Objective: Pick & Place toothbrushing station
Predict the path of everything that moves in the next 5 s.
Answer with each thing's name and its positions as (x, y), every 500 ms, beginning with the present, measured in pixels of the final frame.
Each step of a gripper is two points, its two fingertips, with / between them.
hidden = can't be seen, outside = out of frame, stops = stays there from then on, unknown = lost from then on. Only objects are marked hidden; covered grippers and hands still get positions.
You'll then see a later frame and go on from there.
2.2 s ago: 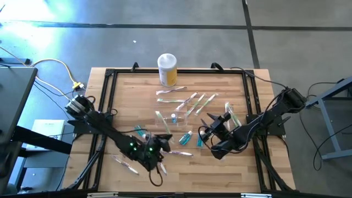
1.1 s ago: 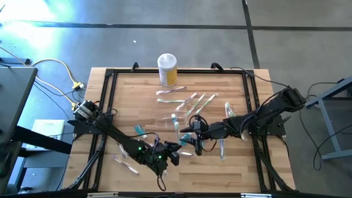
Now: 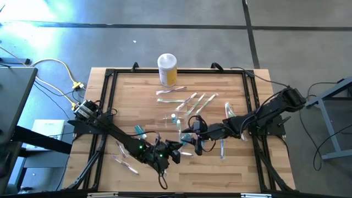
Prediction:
green wrapped toothbrush: (179, 131) (179, 131) (179, 132) (181, 130) (183, 122) (182, 111) (181, 111) (179, 112) (177, 111) stops
robot's left gripper: (183, 144)/(182, 144) (183, 145)/(182, 144) (183, 145)/(182, 144) (183, 145)/(180, 143) (166, 120)/(163, 125) (148, 112)/(146, 120) (148, 113)/(148, 120) (149, 116)/(148, 123) stops
robot's right gripper: (181, 141)/(182, 134) (180, 132)/(182, 125) (179, 129)/(179, 125) (180, 129)/(180, 129) (184, 119)/(184, 118) (181, 107)/(182, 107) (180, 108)/(180, 108) (178, 111)/(179, 109) (182, 115)/(185, 107) (198, 130)/(201, 126) (199, 134)/(205, 132)

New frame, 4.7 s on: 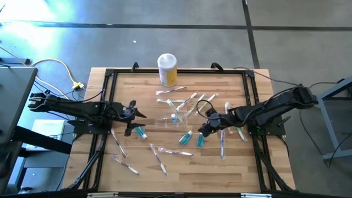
robot's right gripper: (198, 131)/(203, 128) (199, 132)/(205, 131) (199, 131)/(205, 130) (199, 133)/(205, 131) (203, 131)/(206, 131) (205, 131)/(205, 131) (199, 121)/(199, 121) (191, 130)/(191, 130) (191, 133)/(191, 131) (193, 142)/(191, 133) (200, 142)/(198, 134)

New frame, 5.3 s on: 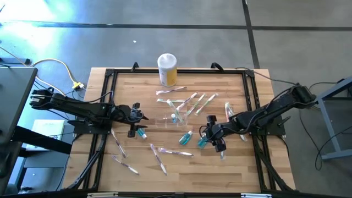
small teal mouthwash bottle: (203, 141) (202, 141) (200, 141) (199, 140) (198, 137) (193, 134) (189, 130) (185, 129) (181, 131) (181, 131) (177, 128)
robot's left gripper: (149, 120)/(148, 127) (149, 120)/(148, 127) (149, 120)/(148, 127) (149, 120)/(148, 127) (155, 124)/(153, 131) (162, 127)/(162, 133) (179, 129)/(177, 133) (179, 129)/(177, 133) (179, 128)/(178, 132) (179, 130)/(178, 132) (175, 125)/(174, 127)
robot's right gripper: (205, 141)/(203, 133) (203, 143)/(201, 136) (203, 144)/(200, 137) (201, 139)/(200, 136) (197, 140)/(196, 136) (192, 140)/(192, 137) (184, 131)/(184, 128) (181, 132)/(181, 129) (181, 132)/(181, 129) (181, 133)/(181, 130) (185, 129)/(185, 123)

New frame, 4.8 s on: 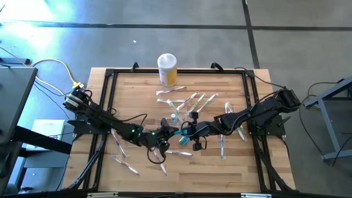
small teal mouthwash bottle: (181, 131) (172, 123) (161, 118) (160, 124) (160, 125) (160, 125) (160, 124) (160, 123) (160, 123) (162, 122) (167, 119)
robot's left gripper: (179, 130)/(178, 132) (167, 122)/(167, 124) (155, 117)/(156, 120) (153, 122)/(153, 125) (156, 123)/(156, 126) (156, 123)/(156, 126) (156, 122)/(156, 125) (155, 122)/(156, 125) (155, 122)/(156, 125) (156, 121)/(156, 126) (155, 116)/(157, 128)
robot's right gripper: (181, 133)/(181, 130) (187, 126)/(189, 119) (183, 136)/(184, 129) (173, 130)/(174, 122) (168, 132)/(169, 121) (167, 131)/(168, 118) (166, 127)/(168, 116) (166, 126)/(167, 119) (166, 124)/(167, 121) (167, 125)/(167, 121) (174, 123)/(175, 119)

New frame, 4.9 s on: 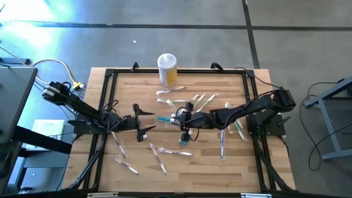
small teal mouthwash bottle: (166, 119) (171, 120) (172, 119) (175, 121) stops
robot's left gripper: (155, 115)/(157, 127) (154, 113)/(156, 124) (151, 112)/(153, 123) (150, 112)/(153, 123) (150, 112)/(153, 124) (150, 112)/(152, 124) (151, 116)/(152, 128) (148, 136)/(146, 147) (129, 148)/(131, 157) (114, 147)/(123, 151) (110, 140)/(120, 143)
robot's right gripper: (172, 122)/(173, 119) (176, 122)/(176, 119) (176, 120)/(177, 117) (179, 123)/(180, 120) (178, 123)/(179, 119) (175, 124)/(177, 117) (192, 126)/(194, 121) (207, 135)/(209, 129) (209, 137)/(212, 132) (208, 136)/(210, 130) (207, 137)/(209, 131)

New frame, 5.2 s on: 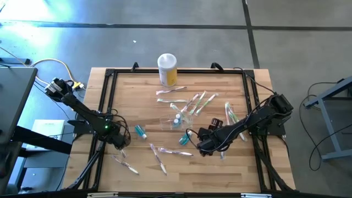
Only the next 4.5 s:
purple wrapped toothbrush: (118, 143) (119, 142) (124, 133) (128, 126) (147, 118) (163, 110) (166, 111) (168, 113) stops
robot's left gripper: (111, 141)/(121, 143) (115, 138)/(123, 141) (123, 133)/(123, 133) (127, 127)/(127, 127) (150, 115)/(150, 115) (166, 110)/(167, 110) (169, 113)/(169, 114) (170, 113)/(170, 113) (171, 116)/(171, 117) (170, 116)/(171, 117)

